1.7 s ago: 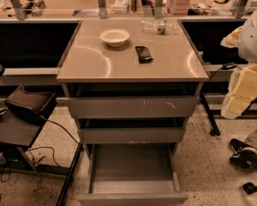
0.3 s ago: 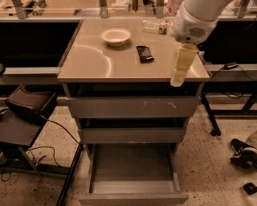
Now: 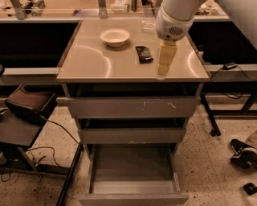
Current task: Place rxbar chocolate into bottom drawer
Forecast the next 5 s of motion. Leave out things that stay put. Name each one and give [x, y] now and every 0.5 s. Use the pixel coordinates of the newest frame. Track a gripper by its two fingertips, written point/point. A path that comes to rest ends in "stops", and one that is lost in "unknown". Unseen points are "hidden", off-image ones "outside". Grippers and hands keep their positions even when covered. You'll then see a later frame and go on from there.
robot gripper with yellow fingers: [161, 78]/[160, 31] [161, 78]/[162, 32] [160, 68]/[161, 25] [157, 53]/[160, 15] [154, 47]/[158, 12] [150, 47]/[155, 12] [147, 45]/[153, 12] [145, 44]/[151, 12] [143, 47]/[149, 14] [135, 59]/[144, 38] [133, 63]/[142, 46]

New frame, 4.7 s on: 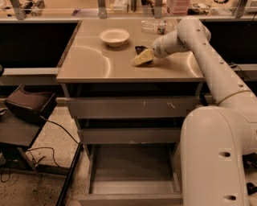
black RXBAR chocolate bar: [144, 54] [144, 54] [144, 54] [144, 54] [144, 54] [144, 54] [144, 54] [142, 55] [143, 54] [144, 53] [153, 44]
robot gripper with yellow fingers: [133, 63]/[143, 46] [132, 63]/[142, 46] [132, 63]/[142, 46] [131, 62]/[142, 46] [131, 62]/[142, 46] [131, 62]/[142, 46] [132, 61]/[141, 46] [131, 58]/[138, 48] [137, 55]/[139, 50] [137, 54]/[140, 50] [145, 45]/[148, 41]

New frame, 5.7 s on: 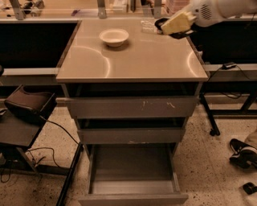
black RXBAR chocolate bar: [175, 29] [188, 33] [188, 41] [178, 61] [161, 100] [157, 103] [152, 120] [150, 136] [147, 138] [148, 146] [148, 158]
robot gripper with yellow fingers: [163, 31]/[166, 25] [173, 36]/[176, 29] [173, 43]/[176, 36] [164, 62]/[167, 56] [149, 100]/[151, 94] [146, 104]/[148, 98] [143, 121]/[145, 115] [141, 135]/[143, 131] [139, 136]/[141, 131] [140, 145]/[142, 141] [141, 158]/[143, 154]

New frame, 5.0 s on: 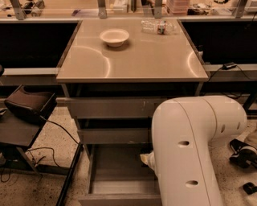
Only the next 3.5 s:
black RXBAR chocolate bar: [148, 158] [152, 162] [157, 165] [156, 170] [152, 173] [154, 172] stops
robot gripper with yellow fingers: [141, 158]/[143, 154] [146, 161]/[148, 158] [151, 164]/[152, 161] [150, 170]/[151, 167] [145, 171]/[147, 168] [147, 170]/[148, 167] stops

